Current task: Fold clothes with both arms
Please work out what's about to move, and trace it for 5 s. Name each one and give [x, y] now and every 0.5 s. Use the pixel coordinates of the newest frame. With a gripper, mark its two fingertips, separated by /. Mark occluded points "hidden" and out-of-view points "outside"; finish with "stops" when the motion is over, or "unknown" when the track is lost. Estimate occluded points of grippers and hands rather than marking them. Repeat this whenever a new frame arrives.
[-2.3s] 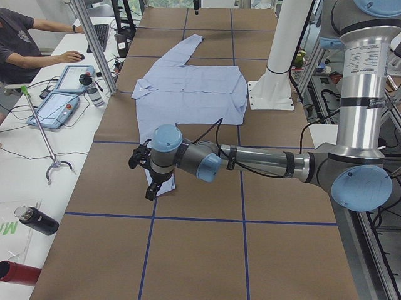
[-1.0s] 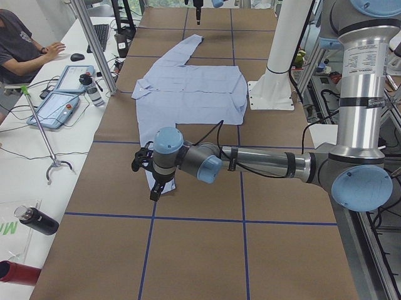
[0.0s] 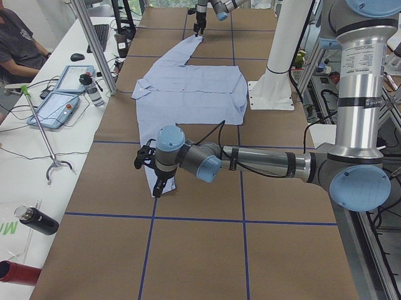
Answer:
robot's right gripper: [197, 37]/[202, 34] [198, 38]/[203, 36] [199, 38]/[204, 36] [200, 38]/[204, 36] [202, 38]/[203, 37] [201, 36]/[201, 36] [189, 38]/[189, 38] [176, 46]/[176, 46] [171, 61]/[171, 61] [167, 77]/[167, 77] [167, 83]/[167, 83]

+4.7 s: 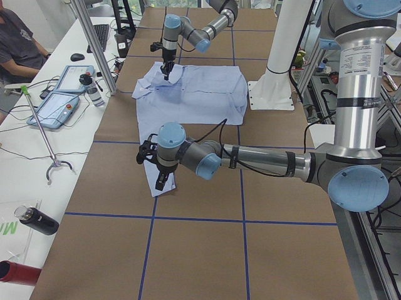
robot's left gripper: [161, 187]/[169, 168] [161, 187]/[169, 168] [160, 183]/[168, 165] [151, 186]/[160, 168] [147, 195]/[152, 177] [157, 196]/[159, 179] [164, 196]/[165, 181] [165, 195]/[166, 183] [166, 194]/[168, 182] [168, 192]/[169, 186] [167, 184]/[167, 183]
robot's right gripper: [167, 80]/[167, 80] [167, 85]/[168, 85] [168, 90]/[172, 87] [166, 87]/[175, 82] [170, 74]/[178, 71] [172, 68]/[180, 65] [174, 67]/[182, 64] stops

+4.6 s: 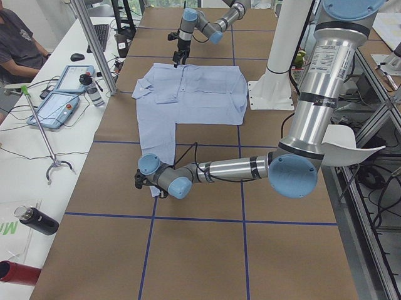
light blue shirt: [183, 105] [184, 104] [185, 102] [187, 99] [188, 96] [190, 93] stops
robot's left gripper: [168, 191]/[169, 187] [166, 179]/[166, 179] [153, 142]/[153, 142] [156, 97]/[156, 97] [168, 72]/[168, 72] [169, 57]/[169, 57] [175, 55]/[175, 55] [181, 56]/[181, 56] [186, 57]/[181, 50] [189, 60]/[184, 50] [191, 72]/[187, 61]
robot's right gripper: [176, 68]/[183, 65] [176, 67]/[183, 64] [176, 62]/[182, 58] [175, 54]/[180, 50] [177, 44]/[182, 40] [180, 42]/[185, 38] [181, 42]/[186, 38] [181, 42]/[186, 38] [183, 40]/[188, 37] [190, 47]/[196, 44] [209, 62]/[215, 59]

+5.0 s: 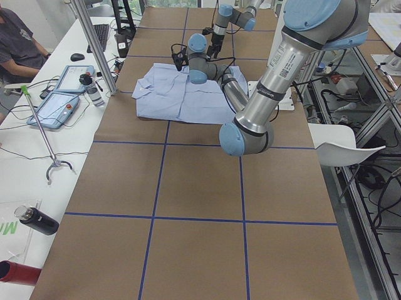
robot's left gripper: [191, 72]/[187, 61] [191, 68]/[186, 57] [190, 64]/[186, 52] [191, 63]/[187, 51] [191, 63]/[187, 51] [191, 66]/[187, 54] [191, 67]/[187, 55] [191, 67]/[187, 55] [191, 67]/[187, 55] [191, 67]/[187, 55] [199, 81]/[194, 70]
robot's right gripper: [209, 62]/[216, 59] [227, 67]/[234, 65] [234, 66]/[240, 64] [234, 65]/[240, 63] [236, 66]/[241, 64] stops

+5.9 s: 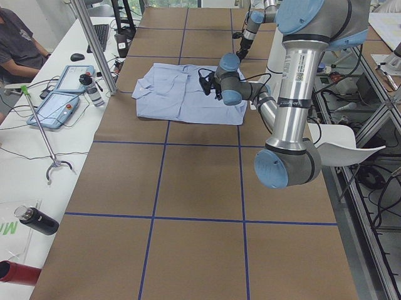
robot's left gripper: [216, 98]/[211, 88] [217, 97]/[212, 87] [217, 97]/[212, 87] [217, 97]/[212, 87] [217, 96]/[212, 86] [218, 95]/[212, 85] [218, 95]/[213, 85] [218, 96]/[212, 85] [218, 96]/[213, 86] [226, 111]/[222, 102] [239, 121]/[234, 114]

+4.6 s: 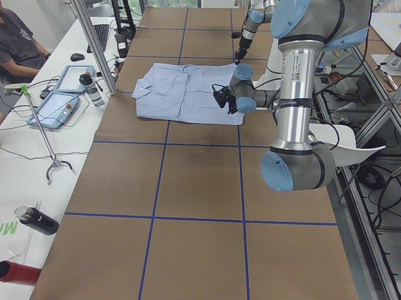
light blue shirt: [190, 93] [190, 93] [190, 93] [190, 93] [190, 93] [190, 93] [190, 93] [188, 93] [184, 92] [178, 91] [173, 91]
robot's left gripper: [229, 113]/[224, 105] [240, 122]/[235, 115] [245, 124]/[240, 118] [245, 124]/[241, 119] [244, 124]/[240, 119] [244, 124]/[240, 120] [241, 122]/[241, 122] [238, 113]/[238, 113] [220, 98]/[220, 98] [193, 94]/[193, 94] [169, 97]/[169, 97]
robot's right gripper: [237, 64]/[237, 64] [237, 64]/[237, 64] [237, 64]/[237, 64] [237, 64]/[237, 64] [237, 64]/[237, 64] [237, 64]/[237, 64] [237, 64]/[237, 64] [236, 63]/[236, 63] [227, 57]/[227, 57] [208, 53]/[209, 53] [186, 48]/[187, 48]

